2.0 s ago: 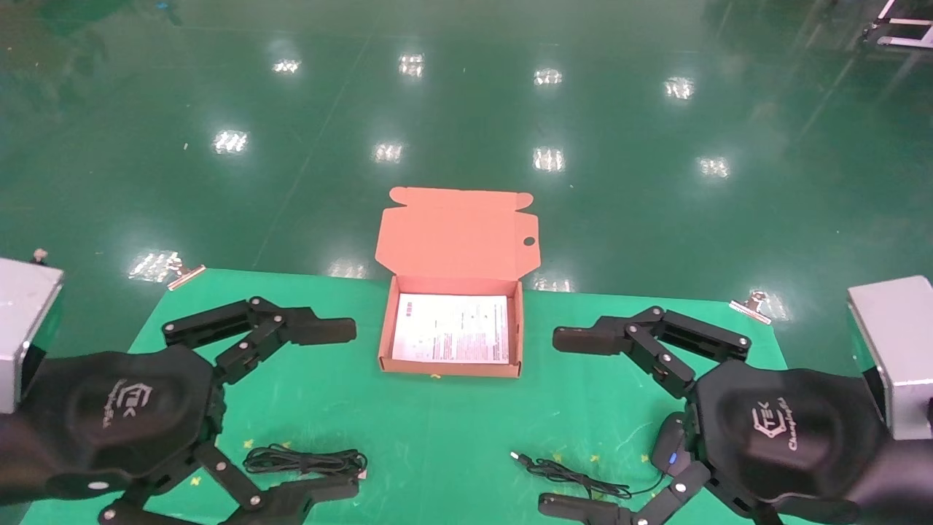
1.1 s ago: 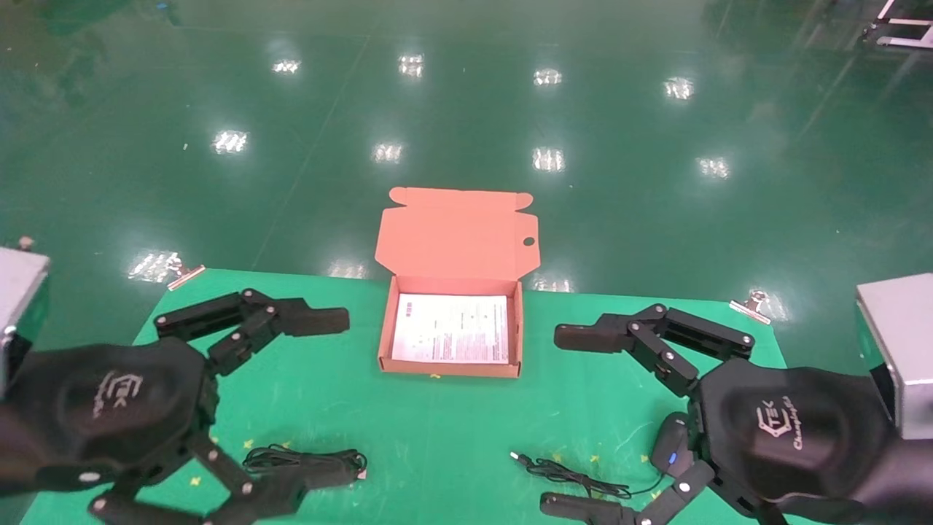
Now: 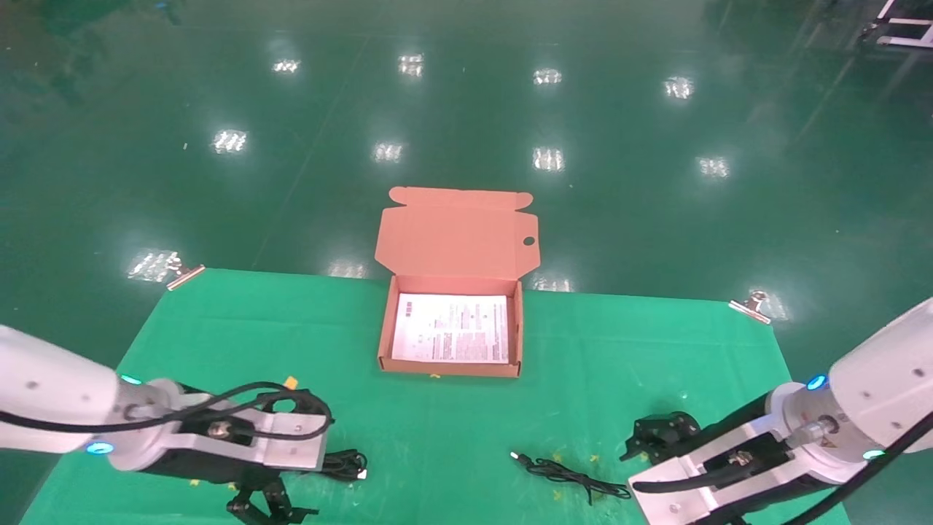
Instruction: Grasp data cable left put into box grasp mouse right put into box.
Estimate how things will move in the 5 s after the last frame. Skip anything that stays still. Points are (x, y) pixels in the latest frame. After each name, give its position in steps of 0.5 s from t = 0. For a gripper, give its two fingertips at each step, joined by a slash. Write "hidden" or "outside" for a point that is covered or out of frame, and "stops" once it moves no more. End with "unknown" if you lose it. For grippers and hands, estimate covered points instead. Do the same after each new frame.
black coiled data cable: (305, 462) (305, 462) (305, 462) (305, 462) (305, 462) (305, 463) (304, 454) (298, 418) (294, 376) (325, 259) (343, 204)
black wired mouse: (675, 443) (675, 443) (675, 443) (675, 443) (675, 443) (675, 443) (675, 437) (676, 411) (666, 376) (531, 226) (482, 186)
robot's left gripper: (312, 516)/(329, 444) (296, 511)/(306, 447) (308, 503)/(308, 446) (303, 504)/(300, 448) (300, 503)/(297, 449) (302, 498)/(300, 455) (304, 487)/(303, 467) (303, 477)/(303, 468) (296, 393)/(296, 386) (321, 286)/(320, 278) (339, 222)/(338, 214)
robot's right gripper: outside/(626, 478) outside/(630, 470) outside/(616, 471) (623, 519)/(606, 459) (622, 514)/(607, 456) (619, 509)/(607, 463) (614, 498)/(608, 476) (613, 484)/(611, 478) (615, 358)/(615, 354) (534, 203)/(534, 199) (473, 123)/(473, 119)

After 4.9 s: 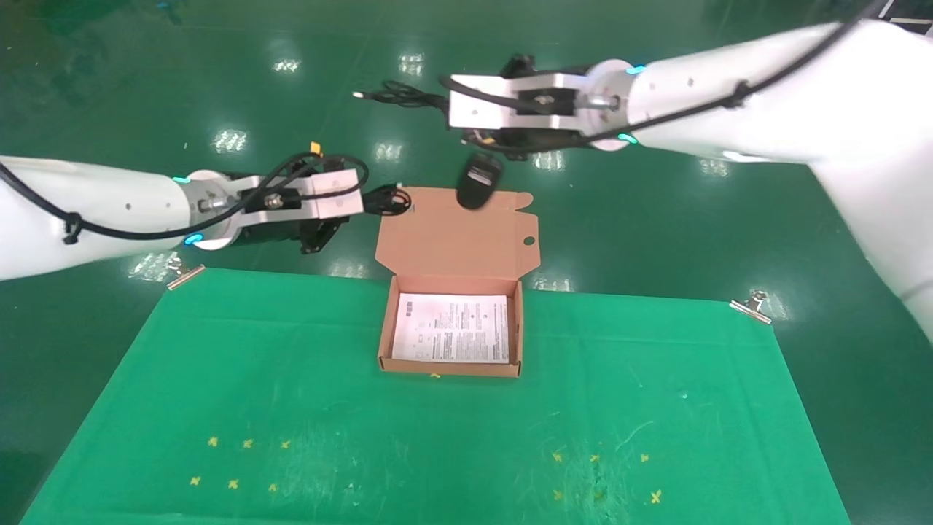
black coiled data cable: (347, 203) (331, 207) (264, 239) (262, 240) (260, 240) (259, 241) (259, 241) (267, 244) (351, 266) (423, 291) (450, 304)
black wired mouse: (478, 181) (493, 200) (475, 248) (459, 288) (442, 328) (436, 347) (438, 350) (448, 348) stops
robot's left gripper: (337, 232)/(336, 225) (328, 222)/(326, 214) (269, 255)/(268, 247) (252, 260)/(251, 253) (252, 261)/(251, 253) (252, 261)/(251, 253) (252, 261)/(251, 253) (275, 267)/(274, 260) (350, 282)/(349, 275) (409, 299)/(409, 292) (438, 310)/(438, 303)
robot's right gripper: (483, 134)/(483, 130) (462, 128)/(462, 124) (455, 198)/(455, 194) (433, 266)/(433, 263) (419, 303)/(419, 300) (446, 331)/(447, 327) (453, 336)/(455, 332) (464, 318)/(470, 300) (514, 296)/(526, 259) (573, 302)/(590, 252) (619, 312)/(638, 255)

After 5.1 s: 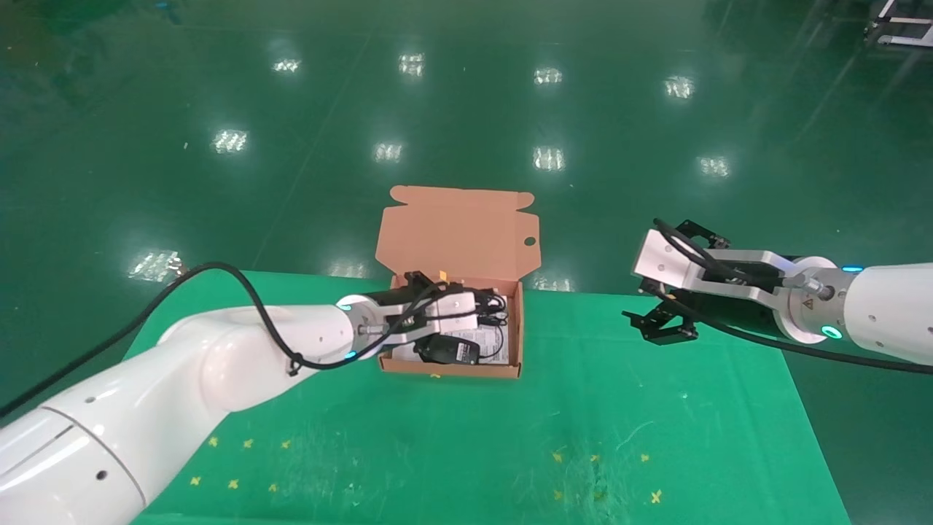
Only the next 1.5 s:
black coiled data cable: (453, 306) (448, 318) (446, 330) (448, 330)
robot's left gripper: (441, 310)/(440, 303) (439, 301)/(438, 289) (406, 227)/(397, 195) (401, 268)/(381, 222)
robot's right gripper: (623, 314)/(642, 256) (626, 308)/(645, 250) (650, 253)/(662, 188) (626, 303)/(637, 239)

